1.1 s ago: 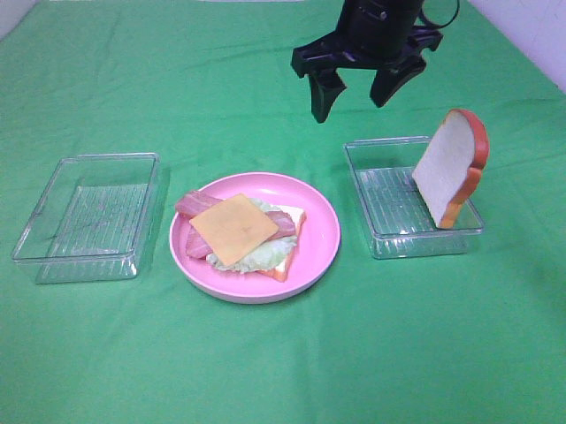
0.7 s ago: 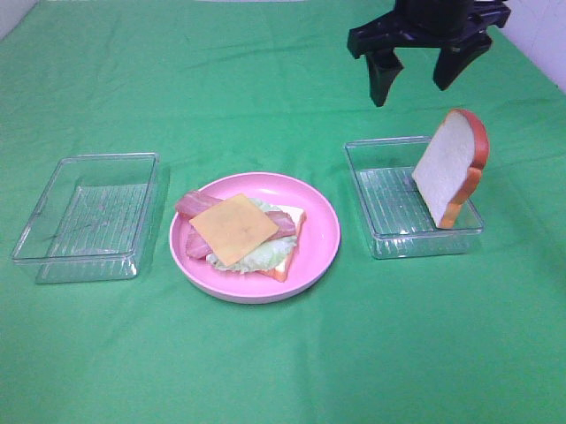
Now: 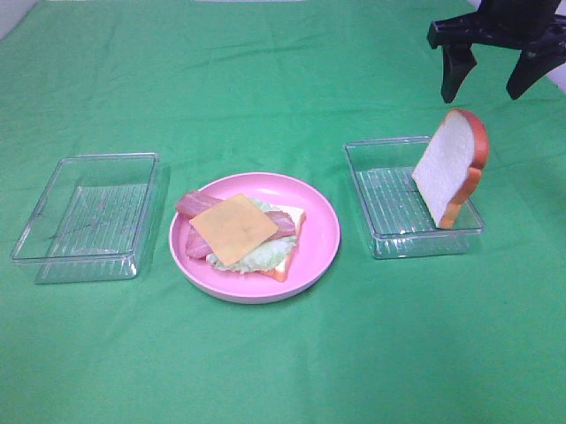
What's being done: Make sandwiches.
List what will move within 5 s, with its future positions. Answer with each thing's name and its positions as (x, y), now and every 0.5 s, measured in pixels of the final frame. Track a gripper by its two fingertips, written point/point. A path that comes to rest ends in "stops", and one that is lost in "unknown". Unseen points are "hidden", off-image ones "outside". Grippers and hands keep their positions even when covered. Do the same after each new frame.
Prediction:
white bread slice: (451, 168) (434, 159) (397, 139) (361, 119) (303, 131) (226, 171) (223, 198) (227, 212) (236, 217) (241, 224) (241, 224)
black gripper: (447, 102)/(513, 98) (419, 136)/(472, 134) (392, 118)/(429, 121) (365, 100)/(387, 108) (312, 115)/(326, 126) (238, 158)/(250, 173) (236, 185)/(247, 201) (234, 191)/(247, 208) (231, 186)/(287, 218) (292, 199)/(349, 211) (394, 195)/(461, 182)

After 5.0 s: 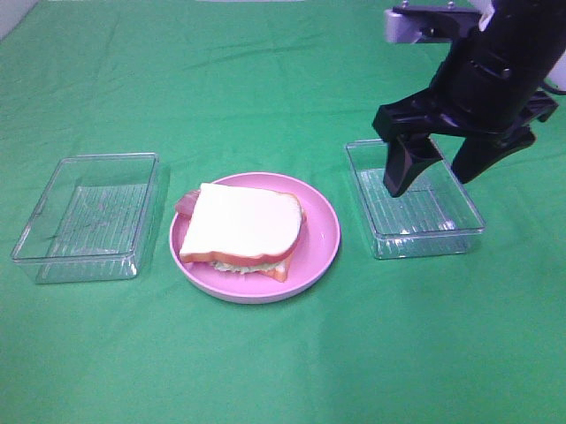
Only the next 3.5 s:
black gripper: (394, 195)/(461, 182) (448, 215)/(524, 196) outside outside outside outside outside outside

